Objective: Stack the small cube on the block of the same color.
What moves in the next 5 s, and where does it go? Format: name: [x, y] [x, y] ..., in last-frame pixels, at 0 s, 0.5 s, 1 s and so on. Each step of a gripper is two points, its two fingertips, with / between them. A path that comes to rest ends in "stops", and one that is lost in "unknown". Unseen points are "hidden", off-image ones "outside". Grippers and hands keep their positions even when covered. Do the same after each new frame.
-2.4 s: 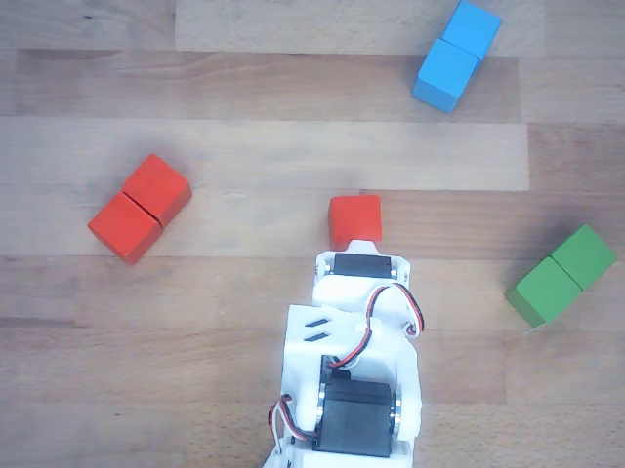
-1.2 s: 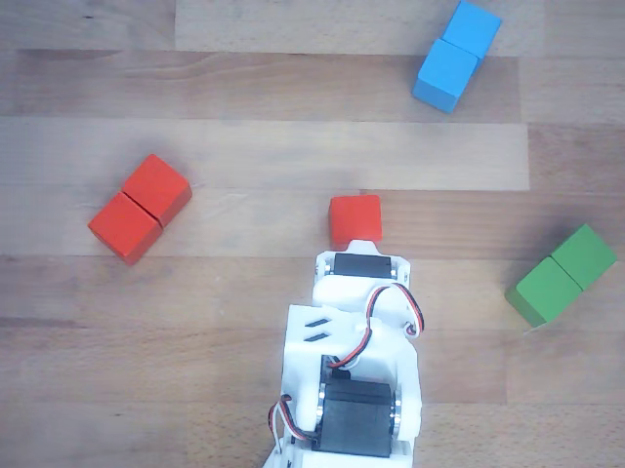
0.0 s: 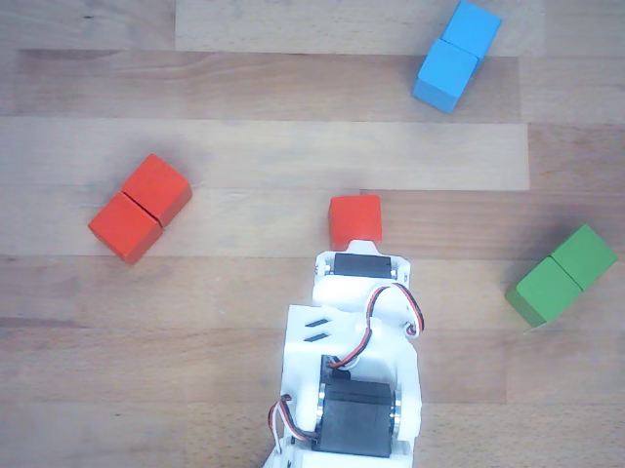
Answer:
white robot gripper: [352, 273]/[361, 273] [356, 261]/[366, 261] [358, 243]/[370, 243] [358, 220]/[374, 220] [353, 207]/[382, 207] [340, 212]/[394, 209] [334, 217]/[397, 212] [331, 222]/[396, 217] [329, 226]/[394, 221] [329, 227]/[391, 223] [329, 228]/[385, 225]

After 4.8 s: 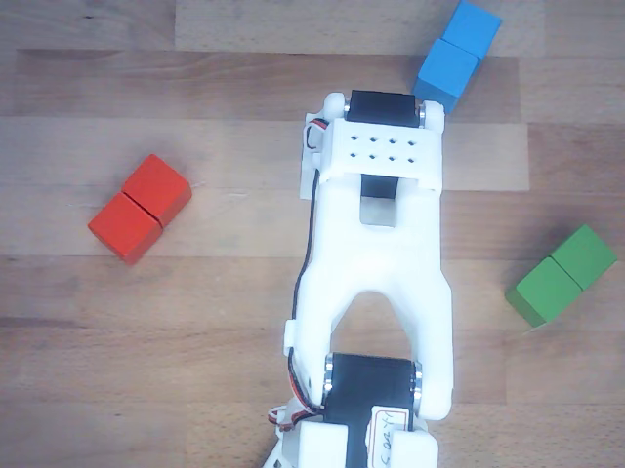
white robot gripper: [329, 228]/[388, 224] [330, 228]/[381, 225] [332, 224]/[383, 221] [333, 219]/[385, 216] [325, 194]/[378, 189] [241, 170]/[295, 151] [124, 189]/[172, 155] [98, 202]/[140, 164] [104, 202]/[143, 165] [114, 196]/[155, 160] [118, 193]/[160, 158]

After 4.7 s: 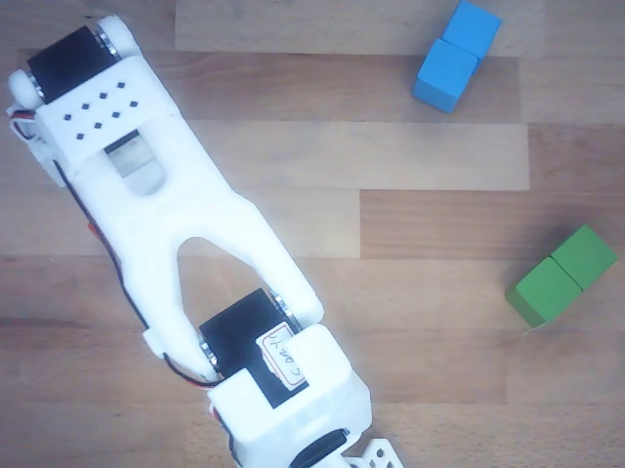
white robot gripper: [118, 193]/[159, 158] [118, 193]/[160, 158] [117, 193]/[170, 149] [125, 184]/[182, 141] [131, 178]/[191, 137] [199, 142]/[264, 117] [334, 128]/[399, 124] [363, 203]/[409, 203] [359, 266]/[383, 266] [350, 275]/[362, 275] [349, 274]/[358, 274]

